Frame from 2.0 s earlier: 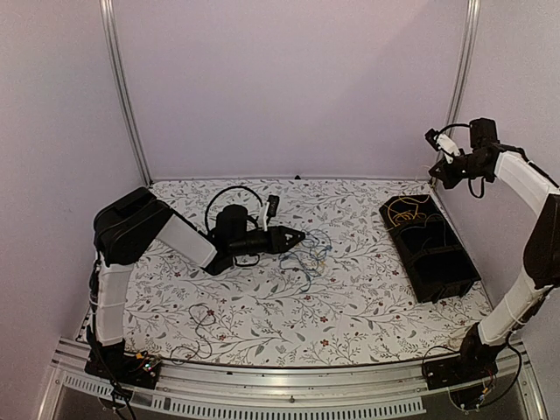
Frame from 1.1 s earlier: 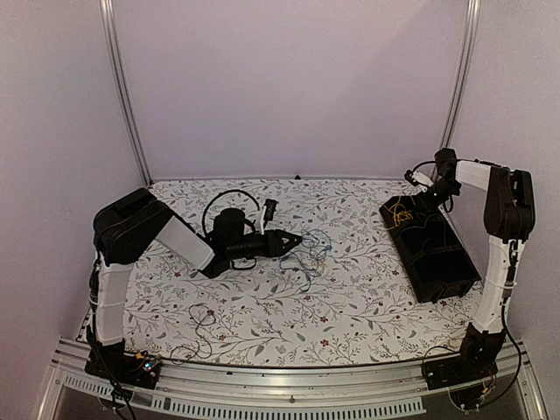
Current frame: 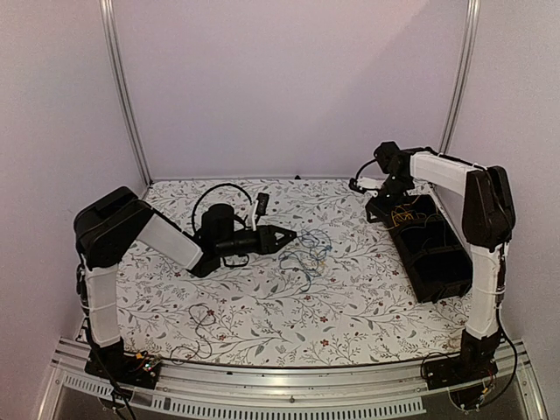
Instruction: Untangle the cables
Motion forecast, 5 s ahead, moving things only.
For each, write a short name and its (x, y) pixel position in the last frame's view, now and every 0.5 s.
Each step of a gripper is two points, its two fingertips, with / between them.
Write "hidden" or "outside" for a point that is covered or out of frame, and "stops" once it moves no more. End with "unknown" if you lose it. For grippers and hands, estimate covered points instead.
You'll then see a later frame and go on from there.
yellow cable: (312, 254) (312, 254) (312, 254) (312, 254) (312, 254) (312, 254) (312, 254) (312, 254) (312, 254) (312, 254) (315, 237)
robot's left gripper: (289, 235)/(295, 235) (287, 235)/(293, 236) (287, 236)/(293, 236) (286, 238)/(292, 238) (286, 240)/(292, 239) (286, 242)/(292, 241) (286, 242)/(292, 241) (279, 227)/(289, 228) (294, 234)/(305, 238) (299, 249)/(305, 251) (301, 237)/(301, 237)
robot's right gripper: (371, 221)/(379, 212) (377, 229)/(381, 224) (378, 232)/(381, 228) (380, 232)/(383, 228) (386, 231)/(386, 230) (393, 205)/(393, 205) (412, 211)/(412, 210) (403, 207)/(412, 195) (361, 216)/(368, 207) (356, 219)/(362, 210) (355, 212)/(361, 202)

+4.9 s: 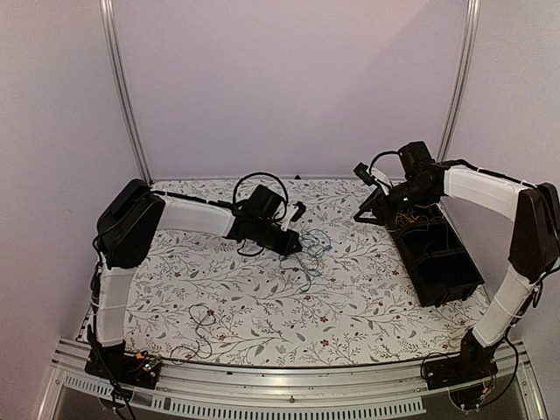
yellow cable: (312, 254) (324, 191) (325, 203) (322, 198) (322, 191) (321, 149) (357, 102) (410, 99) (426, 127) (424, 159) (421, 186)
blue cable: (313, 246) (321, 224) (328, 234) (328, 231) (330, 231) (328, 215) (329, 209) (294, 234) (277, 245) stops
blue cable: (303, 263) (311, 265) (313, 266) (313, 266) (313, 266) (313, 267) (304, 273) (283, 277) (276, 277) stops
robot's left gripper: (301, 249)/(301, 249) (309, 177)/(309, 177) (317, 187)/(317, 187) (311, 206)/(325, 220) (335, 222)/(345, 232) (345, 236)/(351, 244) (326, 255)/(326, 255) (291, 252)/(291, 252) (284, 250)/(284, 250) stops
robot's right gripper: (356, 218)/(362, 209) (348, 169)/(352, 154) (323, 189)/(323, 177) (319, 182)/(319, 182) (316, 176)/(316, 175) (316, 128)/(316, 127) (351, 68)/(351, 67) (428, 60)/(428, 60) (431, 102)/(431, 102) (431, 131)/(431, 131) (431, 167)/(431, 167)

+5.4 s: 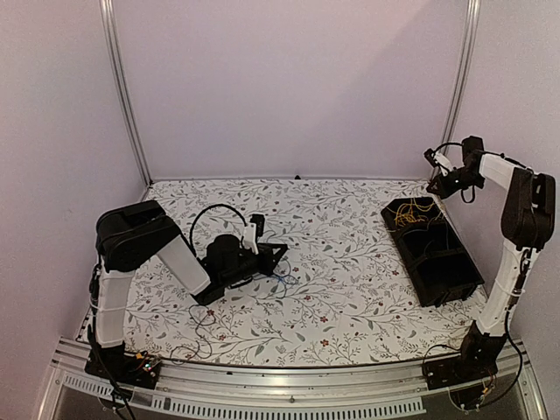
blue cable: (277, 246) (278, 244) (286, 241) (294, 242) (296, 243) (299, 242) (303, 229) (304, 219) (304, 220) (304, 220) (316, 197)
robot's left gripper: (285, 247)/(285, 247) (286, 246)/(286, 246) (301, 238)/(301, 238) (311, 245)/(311, 245) (314, 247)/(314, 247) (306, 246)/(308, 249) (300, 252)/(300, 252) (277, 251)/(282, 253) (284, 239)/(287, 241) (295, 237)/(296, 239) (298, 239)/(298, 239)
robot's right gripper: (428, 190)/(428, 190) (412, 216)/(414, 215) (409, 189)/(418, 179) (333, 207)/(334, 190) (312, 233)/(311, 221) (314, 220)/(314, 220) (320, 205)/(320, 205) (320, 194)/(320, 194) (320, 195)/(320, 195) (319, 196)/(319, 196) (322, 192)/(322, 192)

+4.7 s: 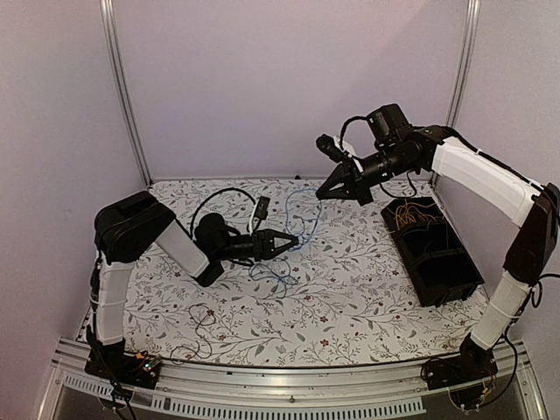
blue cable: (304, 220) (326, 175) (373, 160) (408, 180) (434, 218) (442, 251) (442, 272) (440, 281) stops
robot's left gripper: (297, 241)/(298, 242) (292, 243)/(292, 243) (292, 235)/(296, 236) (293, 233)/(297, 236) (294, 232)/(297, 234) (293, 235)/(297, 237) (290, 239)/(294, 241) (273, 235)/(281, 237) (246, 256)/(258, 258) (265, 259)/(274, 265) (266, 273)/(269, 276)
robot's right gripper: (319, 196)/(319, 196) (356, 146)/(356, 146) (398, 132)/(398, 132) (444, 153)/(444, 153) (464, 195)/(464, 195) (474, 224)/(475, 224) (470, 251)/(470, 250) (452, 286)/(453, 285) (438, 238)/(447, 227) (369, 249)/(373, 237) (361, 248)/(365, 236)

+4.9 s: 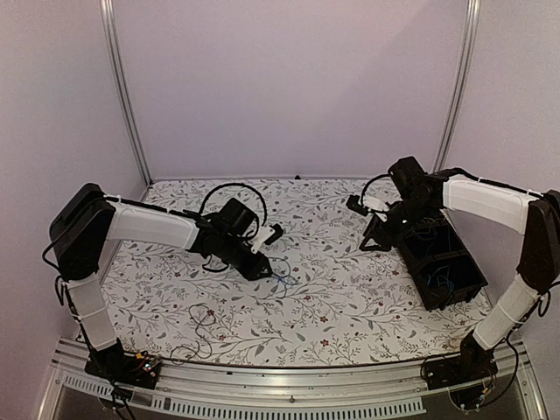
blue cable: (274, 276) (273, 272) (284, 230) (287, 230) (308, 232) (317, 233) (321, 206) (324, 197) (321, 196) (320, 193) (356, 195)
robot's left gripper: (266, 270)/(271, 275) (271, 261)/(271, 261) (277, 221)/(277, 221) (281, 215)/(281, 215) (216, 188)/(216, 188) (206, 187)/(208, 187) (269, 208)/(282, 215) (299, 218)/(310, 226) (315, 221)/(322, 229) (302, 247)/(302, 247) (300, 240)/(300, 240)
robot's right gripper: (362, 248)/(366, 236) (354, 237)/(357, 226) (324, 221)/(326, 211) (310, 217)/(311, 212) (333, 210)/(333, 210) (343, 203)/(344, 203) (348, 151)/(349, 150) (343, 154)/(343, 153) (340, 154)/(340, 154) (362, 112)/(362, 112) (444, 80)/(445, 80)

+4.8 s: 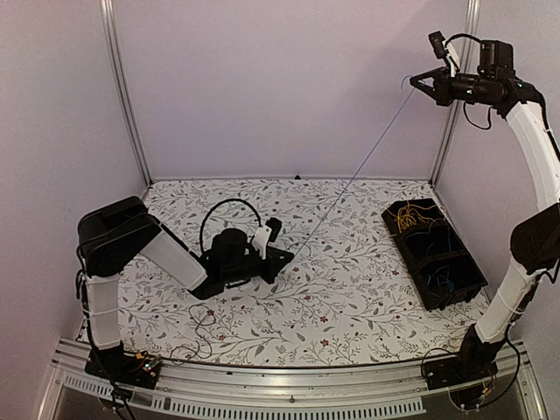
blue cable: (341, 191) (378, 203) (415, 214) (432, 250) (436, 274) stops
robot's left gripper: (292, 257)/(292, 257) (310, 235)/(310, 235) (380, 199)/(380, 199) (414, 246)/(414, 246) (421, 255)/(421, 255) (414, 245)/(414, 245) (415, 246)/(415, 246) (413, 251)/(413, 251) (412, 255)/(412, 255) (409, 257)/(409, 257) (408, 260)/(408, 260)
robot's right gripper: (414, 81)/(415, 81) (465, 86)/(465, 86) (467, 151)/(468, 150) (465, 225)/(465, 225) (452, 266)/(460, 256) (444, 234)/(453, 217) (424, 233)/(428, 225) (422, 238)/(425, 234) (423, 239)/(423, 239) (428, 230)/(429, 230) (424, 247)/(429, 239)

